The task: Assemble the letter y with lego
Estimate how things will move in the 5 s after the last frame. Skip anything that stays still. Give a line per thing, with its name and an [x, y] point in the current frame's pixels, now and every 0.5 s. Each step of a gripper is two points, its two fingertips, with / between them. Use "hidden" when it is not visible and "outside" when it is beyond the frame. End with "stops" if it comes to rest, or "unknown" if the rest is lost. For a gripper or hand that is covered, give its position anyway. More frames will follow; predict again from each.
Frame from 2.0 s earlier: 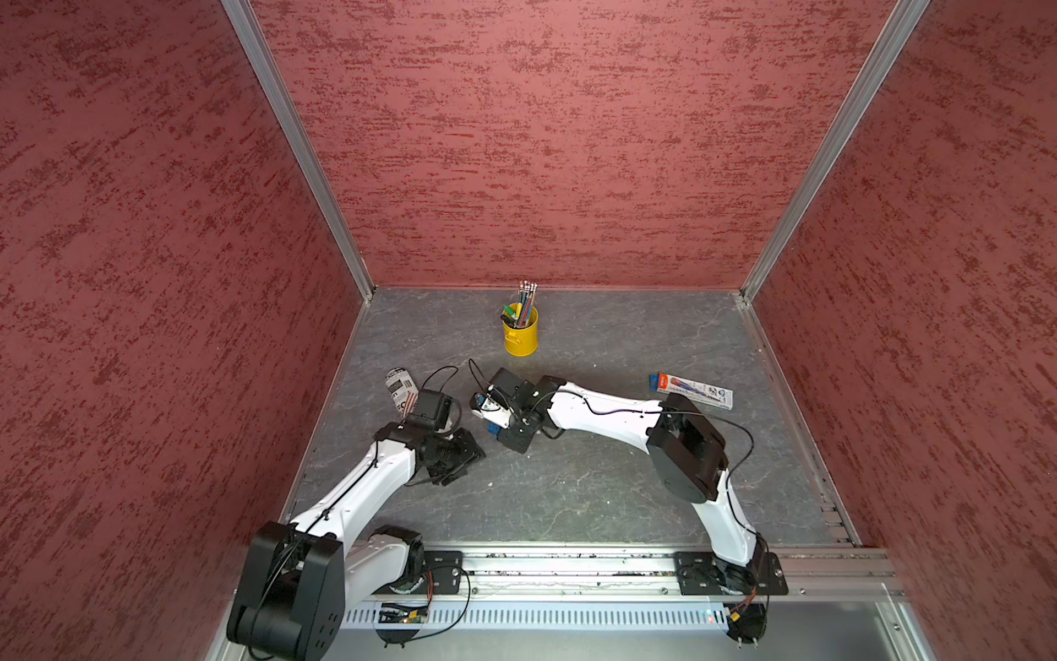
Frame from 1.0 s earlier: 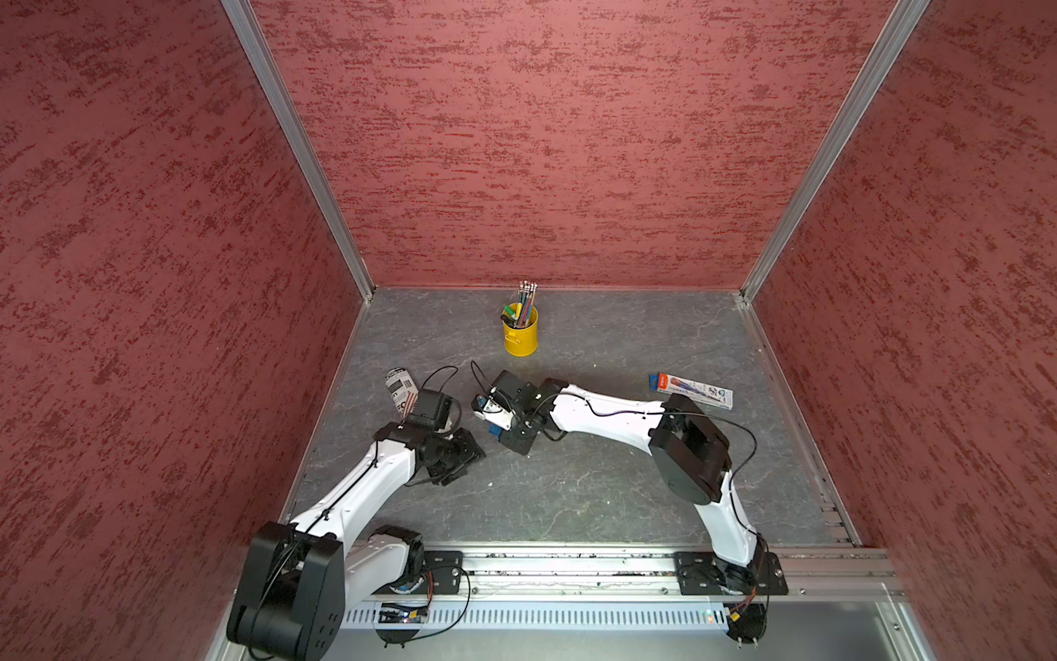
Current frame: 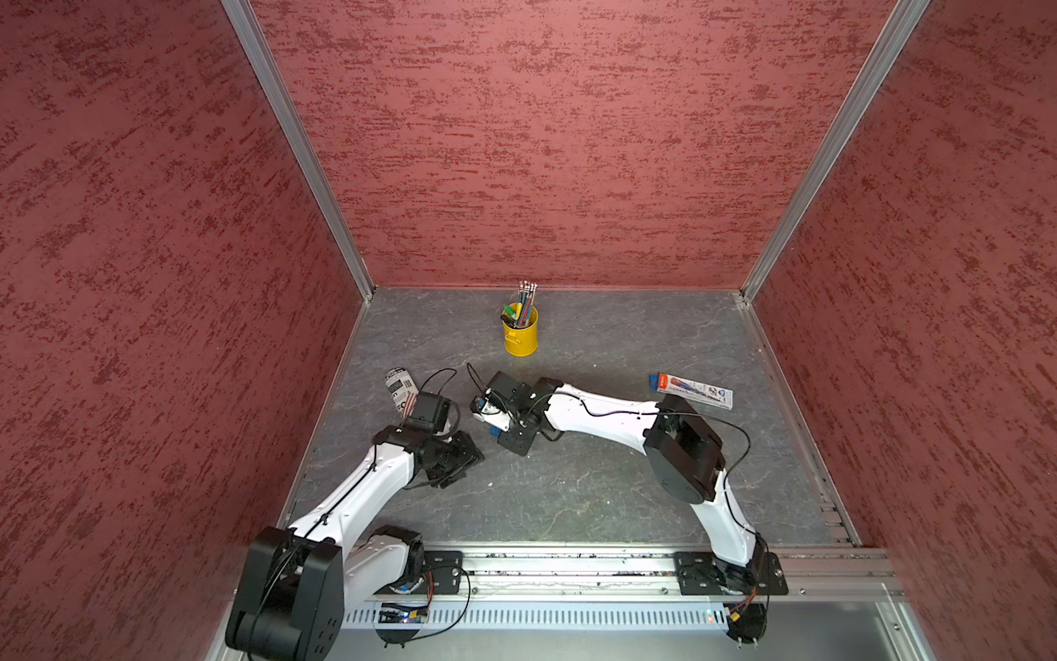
blue and red lego piece: [504, 435] [504, 435] [545, 435] [598, 431] stops
robot's left gripper: [465, 472]/[483, 458] [465, 472]/[484, 458] [487, 456]/[507, 445] [507, 444]/[527, 435] [506, 444]/[526, 435] [503, 444]/[523, 436] [500, 447]/[520, 439] [500, 447]/[520, 438] [500, 447]/[520, 438] [499, 443]/[519, 434] [491, 447]/[512, 437]
robot's right gripper: [511, 445]/[516, 433] [511, 444]/[517, 434] [548, 443]/[557, 434] [595, 439]/[606, 433] [598, 439]/[613, 431] [596, 434]/[607, 428] [595, 435]/[608, 428] [596, 435]/[607, 430] [586, 429]/[608, 419] [569, 394]/[593, 386] [571, 407]/[585, 402]

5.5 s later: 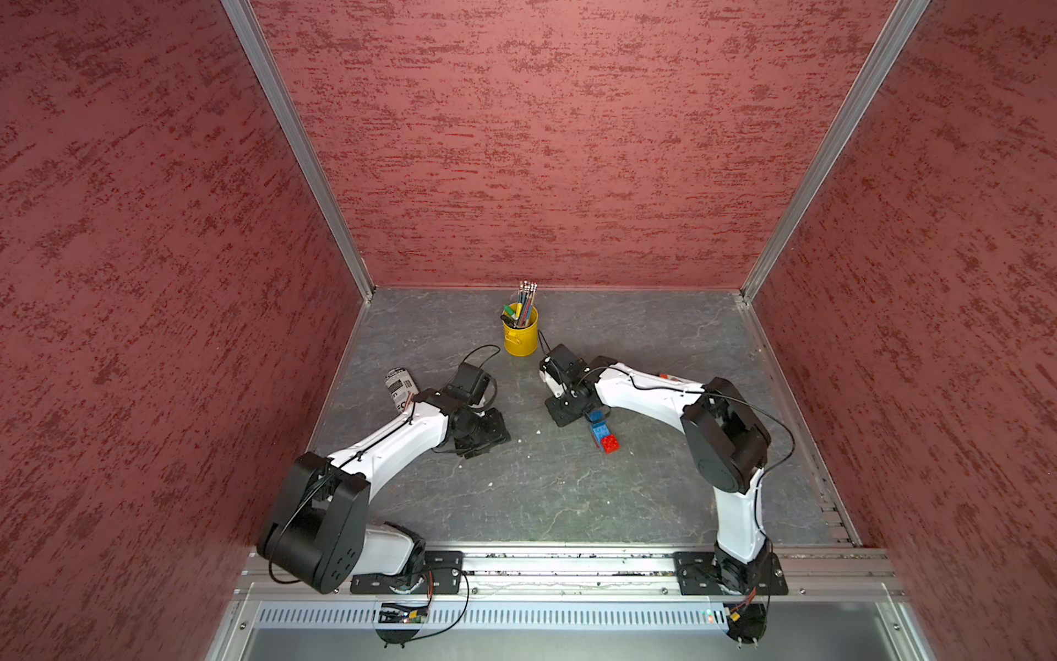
robot's left gripper: [489, 448]/[509, 439] [483, 449]/[503, 439] [482, 450]/[502, 440] [485, 446]/[505, 436] [489, 444]/[509, 434] [504, 437]/[521, 424] [514, 437]/[528, 422] [516, 446]/[530, 432] stops
robot's right gripper: [555, 418]/[565, 412] [529, 428]/[539, 420] [527, 443]/[541, 426] [533, 442]/[546, 427] [537, 439]/[550, 423] [561, 407]/[581, 396] [586, 404]/[607, 398] [588, 404]/[609, 400] stops

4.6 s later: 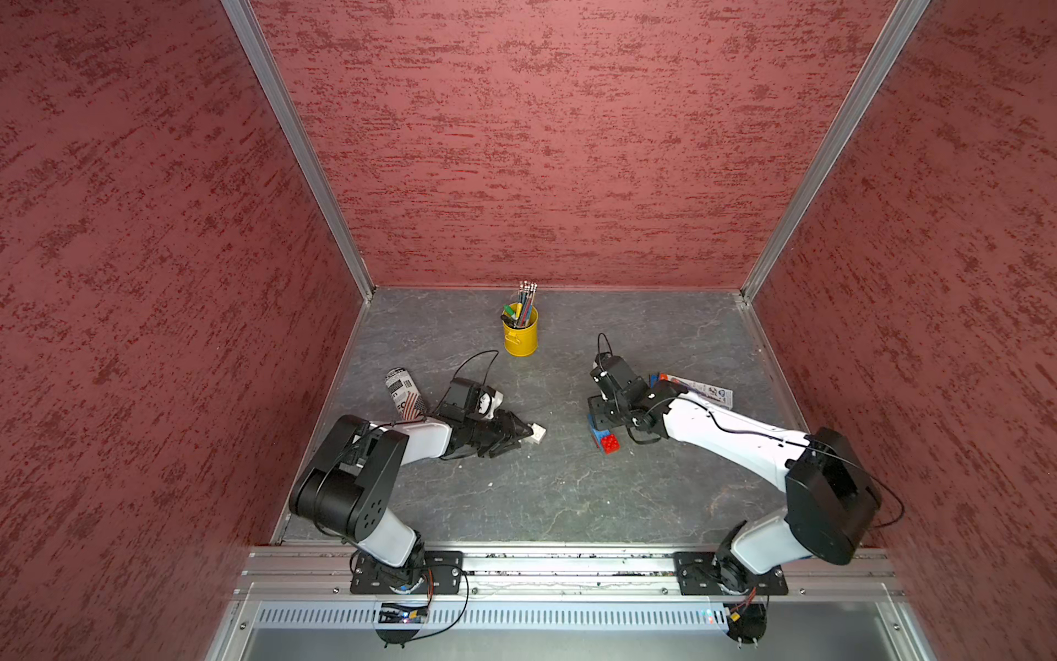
blue and red lego piece: [603, 431] [603, 431] [603, 431] [603, 431] [603, 433] [600, 430] [581, 421] [550, 416] [543, 424] stops
robot's right gripper: [592, 410]/[612, 406] [592, 410]/[613, 406] [593, 412]/[613, 408] [592, 417]/[615, 412] [594, 433]/[613, 428] [598, 436]/[609, 433] [571, 425]/[581, 419] [548, 426]/[556, 417] [544, 434]/[551, 425] stops

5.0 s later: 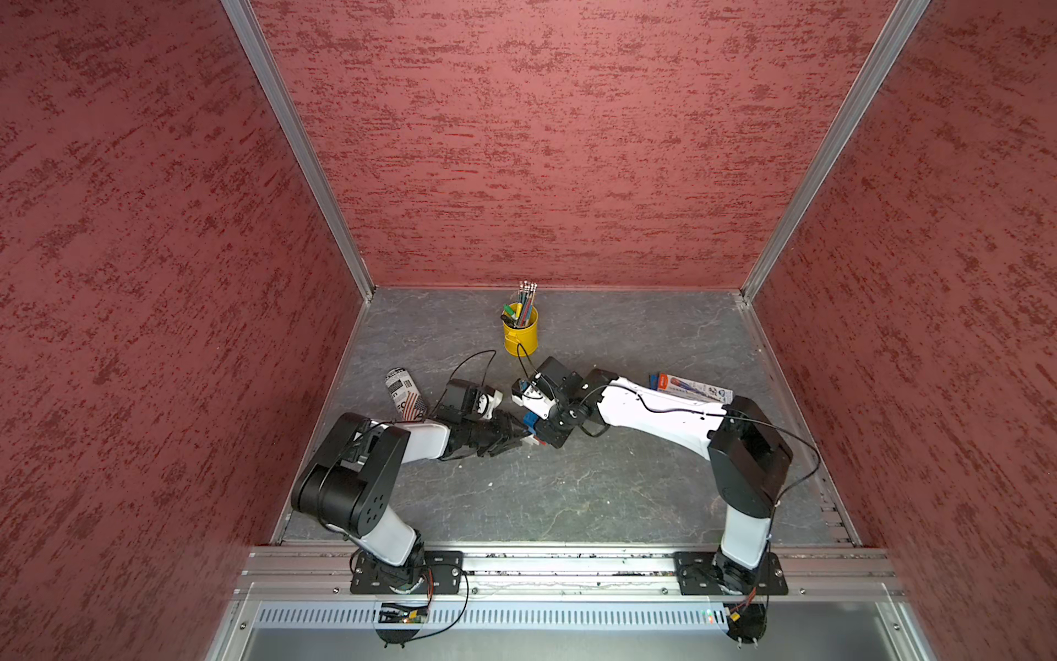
robot's left gripper: [519, 442]/[530, 433] [520, 442]/[530, 433] [520, 442]/[530, 433] [520, 442]/[531, 433] [520, 442]/[531, 433] [520, 441]/[530, 433] [516, 441]/[528, 431] [501, 444]/[514, 432] [484, 445]/[497, 431] stops

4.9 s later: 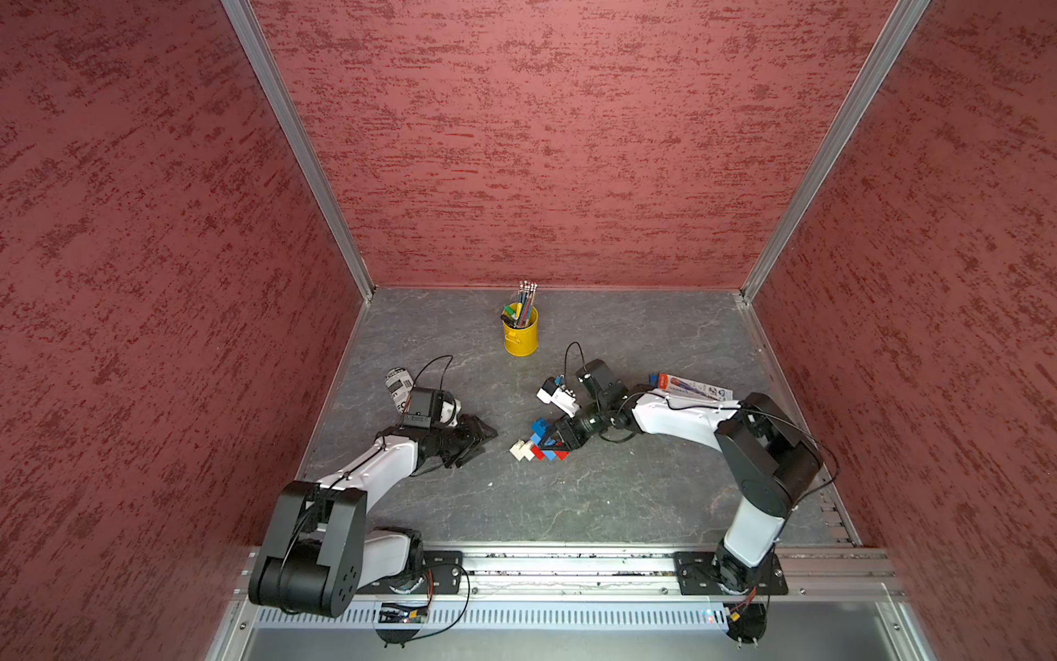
robot's left gripper: [483, 448]/[496, 434] [483, 448]/[496, 434] [482, 450]/[495, 436] [482, 450]/[495, 436] [483, 450]/[497, 437] [485, 450]/[499, 437] [484, 446]/[498, 434] [480, 446]/[496, 432] [459, 392]/[489, 374] [393, 377]/[431, 363] [406, 380]/[444, 374]
robot's right gripper: [540, 446]/[546, 441] [542, 447]/[548, 443] [545, 444]/[553, 439] [542, 429]/[554, 424] [569, 428]/[581, 425] [567, 455]/[575, 454] [553, 437]/[561, 435] [558, 425]/[575, 422] [599, 368]/[634, 367] [674, 350]/[716, 360] [701, 370]/[743, 381]

